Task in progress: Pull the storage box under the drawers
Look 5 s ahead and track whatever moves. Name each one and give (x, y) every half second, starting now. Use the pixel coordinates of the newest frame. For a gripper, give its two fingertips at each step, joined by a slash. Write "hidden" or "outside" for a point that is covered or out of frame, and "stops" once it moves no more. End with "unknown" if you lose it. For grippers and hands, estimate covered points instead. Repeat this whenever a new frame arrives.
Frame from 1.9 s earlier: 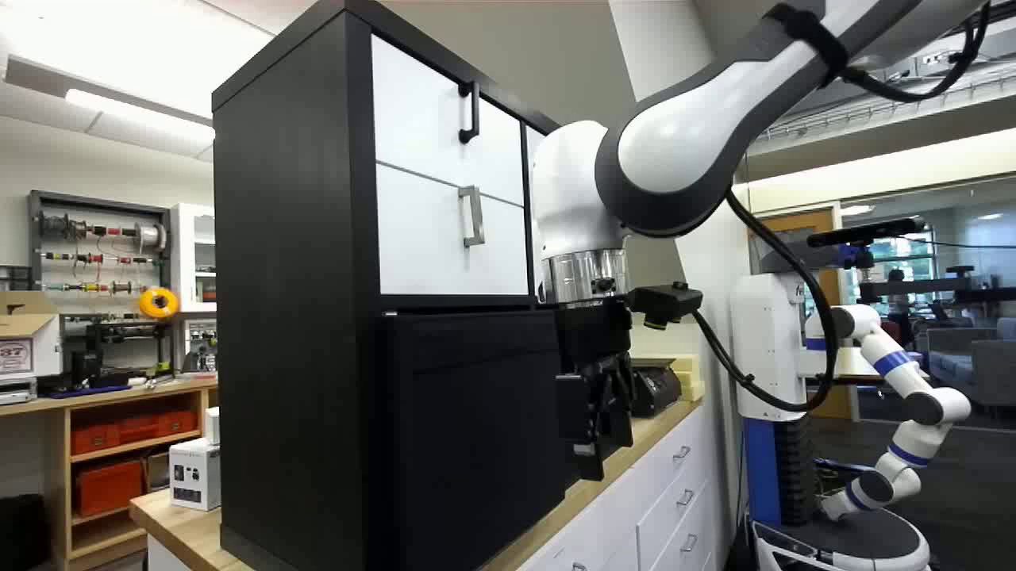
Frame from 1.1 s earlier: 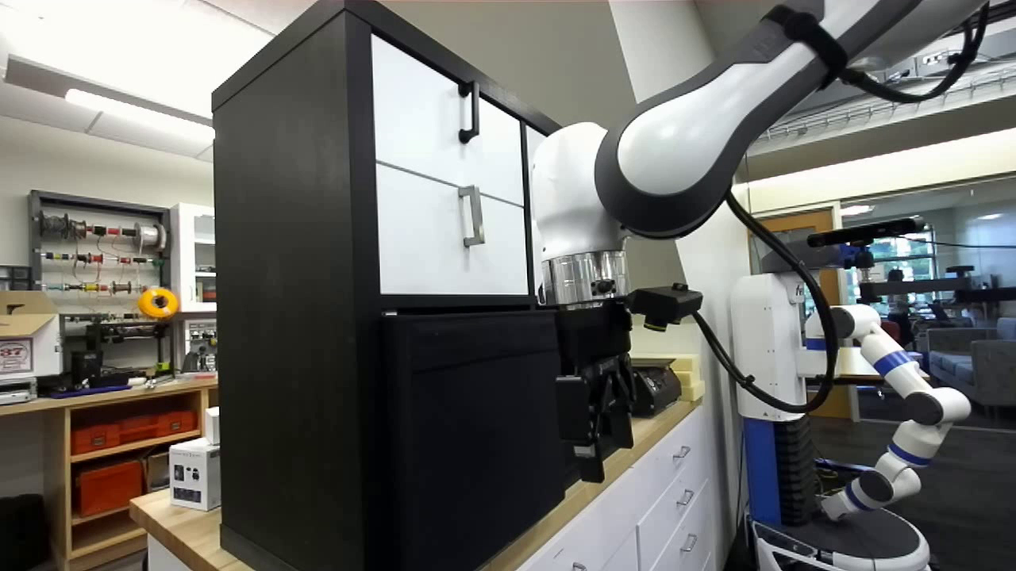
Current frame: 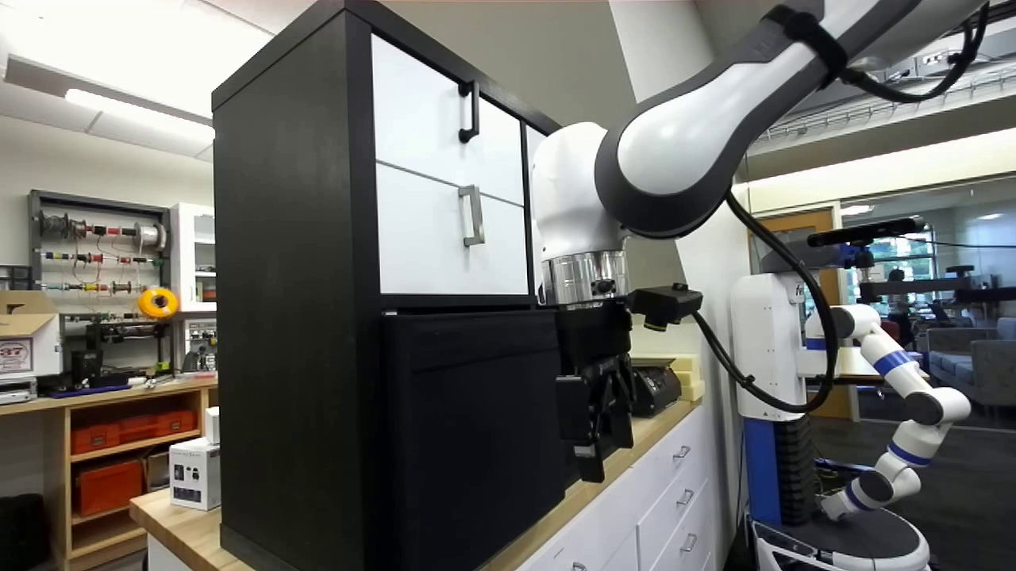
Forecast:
gripper: (621, 449)/(593, 481) (622, 450)/(594, 482) (616, 445)/(587, 475) (601, 426)/(569, 450) (592, 409)/(560, 431) (615, 399)/(585, 420) (647, 390)/(621, 412) (669, 368)/(644, 387) (667, 340)/(649, 353) (639, 328)/(633, 341) (606, 316)/(609, 330)

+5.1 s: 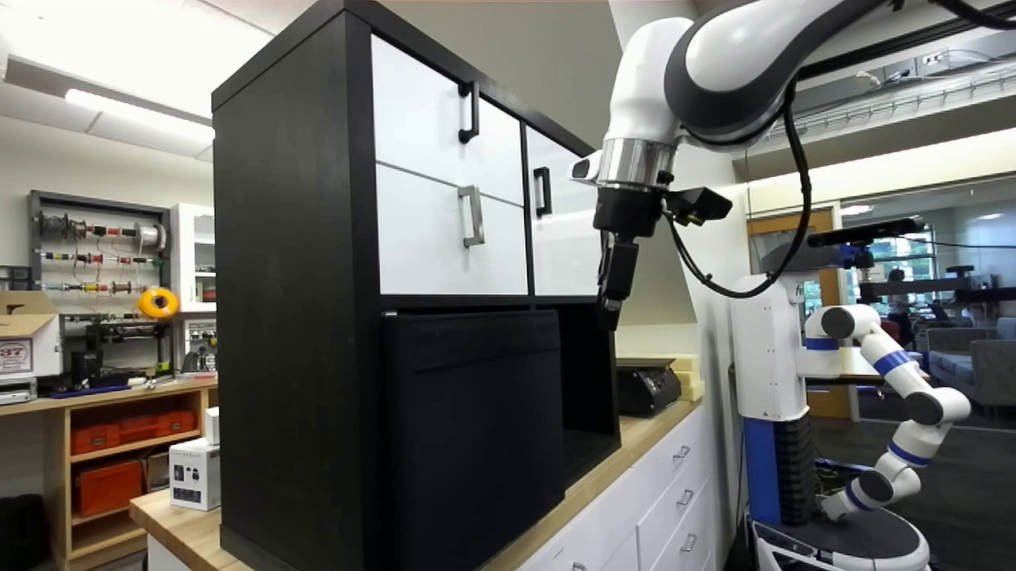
black fabric storage box: (460, 433) (460, 433) (460, 433) (460, 433) (460, 433) (460, 433) (461, 433) (463, 433) (466, 434) (477, 436) (485, 437)
gripper: (602, 314)/(606, 329) (575, 305)/(585, 322) (555, 300)/(568, 318) (535, 303)/(552, 323) (518, 320)/(538, 341) (519, 337)/(534, 352) (523, 344)/(528, 349) (528, 345)/(533, 350) (535, 345)/(540, 351) (559, 347)/(565, 352) (574, 348)/(581, 354)

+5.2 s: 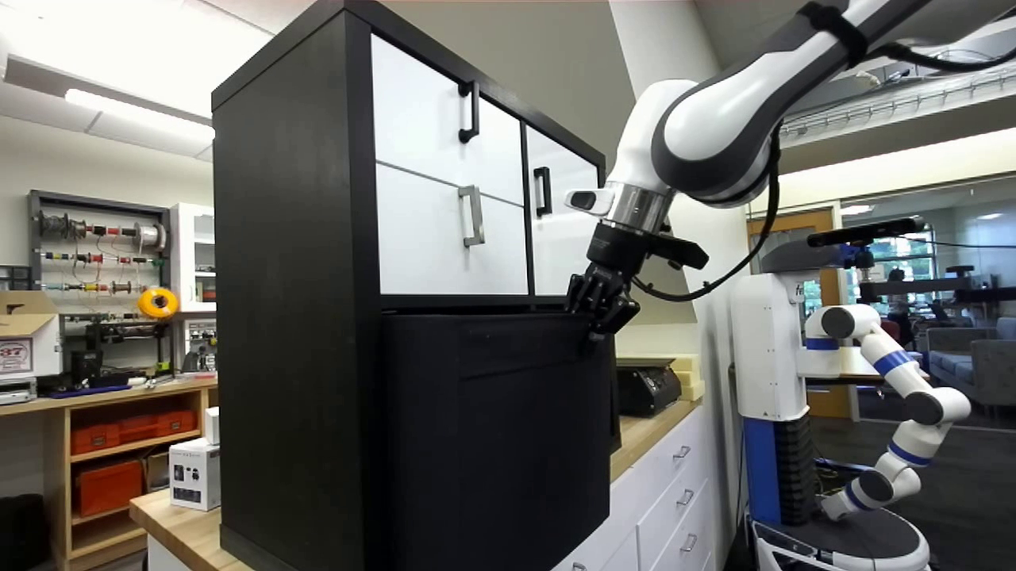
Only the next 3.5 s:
black fabric storage box: (487, 438) (490, 438) (501, 441) (509, 443) stops
gripper: (578, 349)/(584, 354) (581, 349)/(588, 355) (608, 353)/(615, 359) (625, 355)/(639, 365) (611, 341)/(646, 367) (590, 314)/(631, 345) (599, 302)/(633, 324) (624, 281)/(645, 290)

